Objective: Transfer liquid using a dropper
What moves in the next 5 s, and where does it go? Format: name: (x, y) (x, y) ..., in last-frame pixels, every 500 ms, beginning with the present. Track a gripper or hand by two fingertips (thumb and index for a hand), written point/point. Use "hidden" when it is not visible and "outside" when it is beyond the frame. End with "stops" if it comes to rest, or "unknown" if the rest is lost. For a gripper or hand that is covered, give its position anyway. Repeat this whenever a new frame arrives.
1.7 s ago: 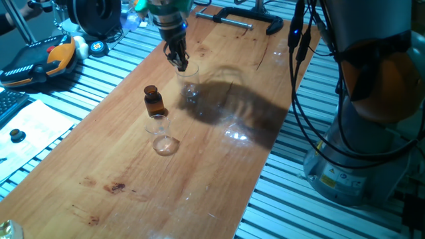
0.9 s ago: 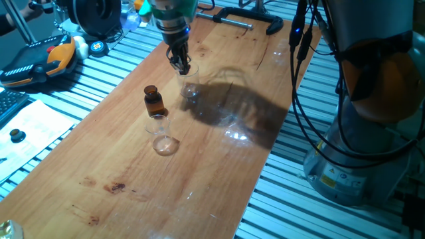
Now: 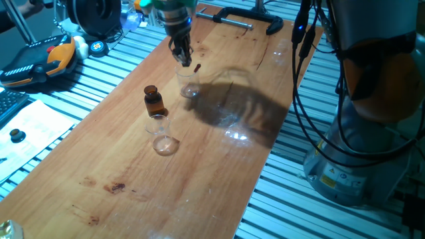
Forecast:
gripper: (186, 67)/(187, 63) (189, 61)/(190, 57) (191, 61)/(192, 56) (193, 64)/(194, 58) (196, 66)/(197, 60) (197, 68)/(197, 62) (197, 69)/(197, 64) (197, 69)/(197, 64) (196, 68)/(197, 65) (196, 66)/(196, 66) (194, 65)/(194, 65)

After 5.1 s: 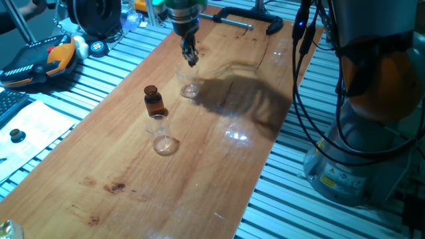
glass dropper with red bulb: (188, 76) (186, 72) (183, 63) (182, 59) stops
gripper: (193, 64)/(193, 64) (189, 60)/(189, 60) (186, 51)/(186, 51) (185, 46)/(185, 45) (182, 42)/(182, 42) stops

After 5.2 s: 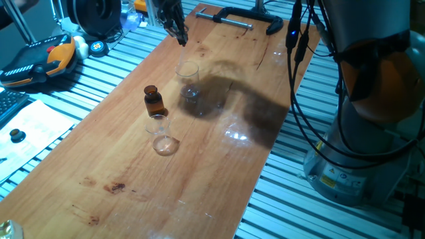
glass dropper with red bulb: (181, 56) (181, 56) (181, 55) (176, 58) (169, 66) (164, 73) (162, 84) (162, 91) (161, 96) (162, 106) (162, 114)
human hand: outside outside outside outside outside (9, 12)/(7, 5) (12, 12)/(9, 5) (13, 13)/(10, 6) (13, 14)/(11, 7) (15, 17)/(12, 11) (16, 20)/(13, 14)
gripper: (184, 42)/(184, 41) (184, 42)/(184, 42) (184, 41)/(184, 40) (179, 42)/(179, 42) (172, 49)/(172, 49) (165, 58)/(165, 57) (165, 69)/(165, 68) (164, 75)/(164, 74) (165, 81)/(165, 81) (165, 91)/(166, 90) (165, 101)/(166, 100)

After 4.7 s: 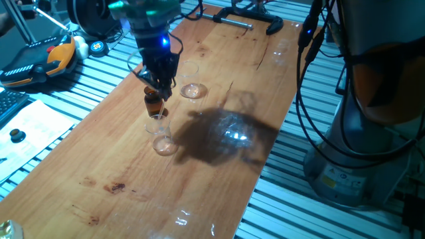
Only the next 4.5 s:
glass dropper with red bulb: (162, 110) (162, 116) (162, 123) (162, 128) (162, 130) stops
human hand: (15, 19)/(13, 12) (17, 21)/(14, 15) (18, 24)/(15, 18) (19, 26)/(16, 20) (19, 27)/(17, 21) (19, 27)/(17, 21) (19, 25)/(16, 19) (17, 22)/(14, 16) (15, 18)/(12, 11) (13, 15)/(11, 8)
gripper: (165, 95)/(166, 95) (166, 106)/(166, 106) (165, 112)/(165, 112) (164, 116)/(164, 116) (164, 118)/(165, 117) (163, 118)/(165, 117) (161, 120)/(167, 115) (158, 113)/(166, 107) (161, 93)/(161, 93) (166, 77)/(167, 77)

